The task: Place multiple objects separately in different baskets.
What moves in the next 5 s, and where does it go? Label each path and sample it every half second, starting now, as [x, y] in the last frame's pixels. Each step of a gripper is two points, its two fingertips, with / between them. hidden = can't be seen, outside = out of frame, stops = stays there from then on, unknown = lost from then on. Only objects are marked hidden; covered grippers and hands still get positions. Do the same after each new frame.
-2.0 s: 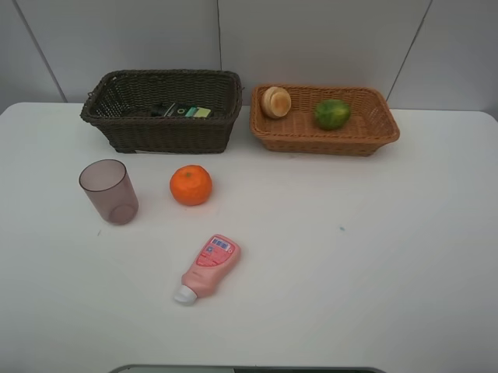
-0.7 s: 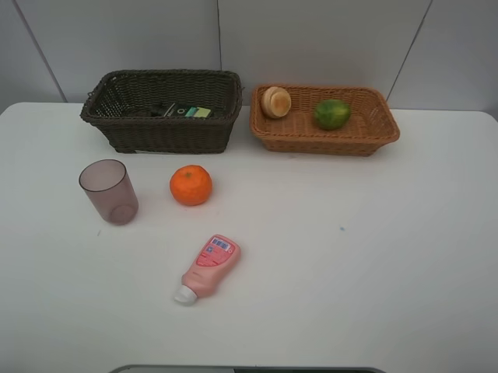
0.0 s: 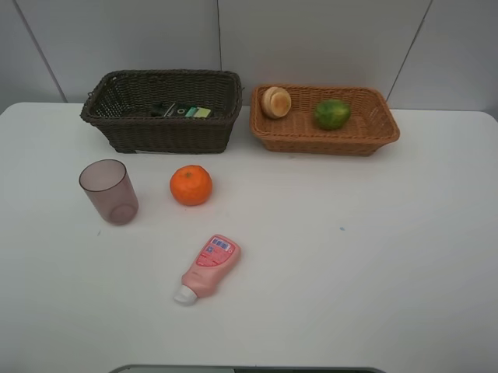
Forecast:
translucent purple cup: [110, 192] [110, 192] [110, 192] [110, 192] [115, 190] [111, 189] [107, 188] [104, 162] [98, 123] [101, 101] [114, 101]
black robot gripper: outside [0, 152]/[45, 160] [39, 166]/[91, 176] [61, 172]/[108, 180] [74, 188]/[112, 186] [88, 193]/[108, 194] [93, 193]/[105, 197] [87, 166]/[100, 169] [78, 126]/[93, 128] [80, 103]/[95, 105] [95, 102]/[109, 104]

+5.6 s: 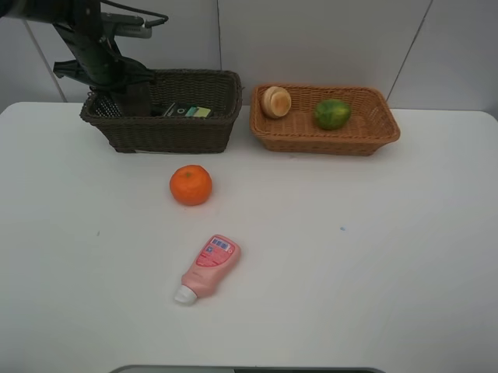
black robot gripper: [114, 100]/[125, 103] [116, 102]/[127, 105] [104, 101]/[148, 104] [100, 75]/[146, 76] [127, 82]/[174, 89] [170, 141]/[216, 162] [181, 198]/[227, 226] [189, 222]/[236, 252] [193, 237]/[240, 267] [189, 248]/[235, 279] [185, 254]/[230, 285]

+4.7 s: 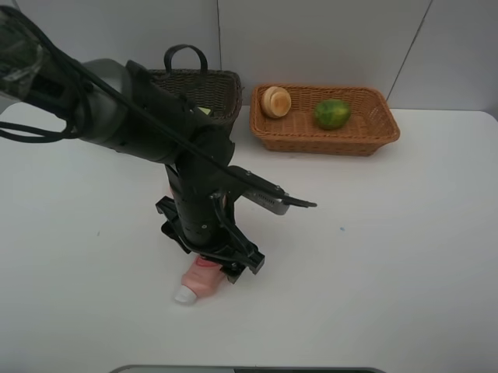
pink bottle with white cap: [209, 268] [209, 268] [209, 268] [207, 267] [206, 265] [205, 260] [181, 199] [159, 117] [159, 68] [174, 72] [184, 81]
black robot gripper: [188, 253]/[233, 283] [185, 255]/[228, 287] [185, 254]/[224, 290] [190, 257]/[219, 286] [192, 258]/[216, 283] [191, 254]/[215, 279] [167, 195]/[190, 214] [146, 111]/[170, 126] [149, 66]/[170, 76] [164, 71]/[184, 80] [174, 81]/[193, 90]

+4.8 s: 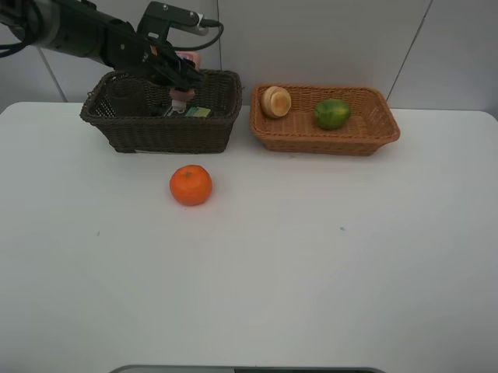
pink bottle with white cap: [184, 79] [183, 84] [184, 84] [185, 87] [189, 103] stops
black robot gripper: [174, 79]/[194, 88] [173, 84]/[192, 92] [171, 84]/[195, 92] [167, 84]/[196, 92] [155, 94]/[192, 101] [133, 125]/[179, 132] [143, 154]/[192, 155] [164, 165]/[214, 171] [164, 175]/[212, 180] [166, 183]/[212, 190] [168, 191]/[213, 198]

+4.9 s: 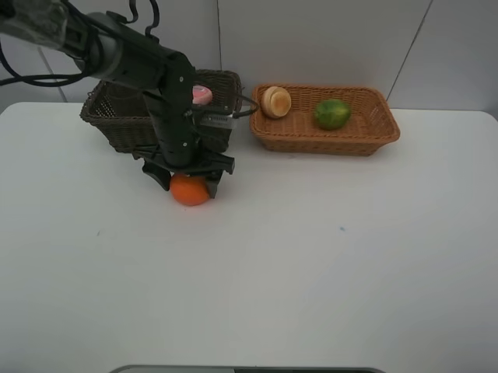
orange fruit: [191, 185] [191, 185] [191, 185] [191, 182] [211, 153] [253, 101] [292, 77] [297, 97] [295, 105] [293, 111] [291, 119]
black robot gripper: [167, 190]/[213, 198] [170, 191]/[213, 197] [170, 191]/[213, 197] [169, 188]/[213, 195] [189, 158]/[234, 166] [231, 103]/[276, 113] [275, 77]/[312, 88] [282, 99]/[313, 111] [281, 108]/[309, 120] [279, 112]/[308, 126] [279, 103]/[314, 117]

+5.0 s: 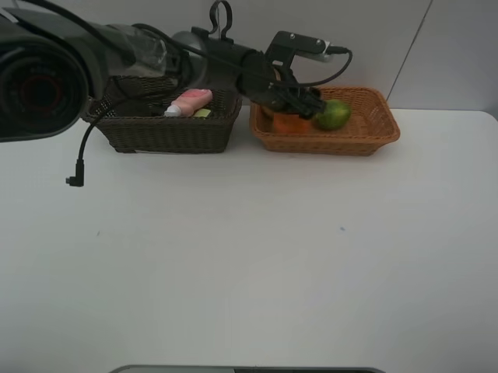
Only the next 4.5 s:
orange fruit: [291, 119] [275, 120] stops
black robot gripper: [279, 103]/[314, 117] [276, 79]/[312, 90] [178, 56]/[223, 64] [43, 75]/[89, 85] [4, 143]/[14, 152] outside outside outside outside outside

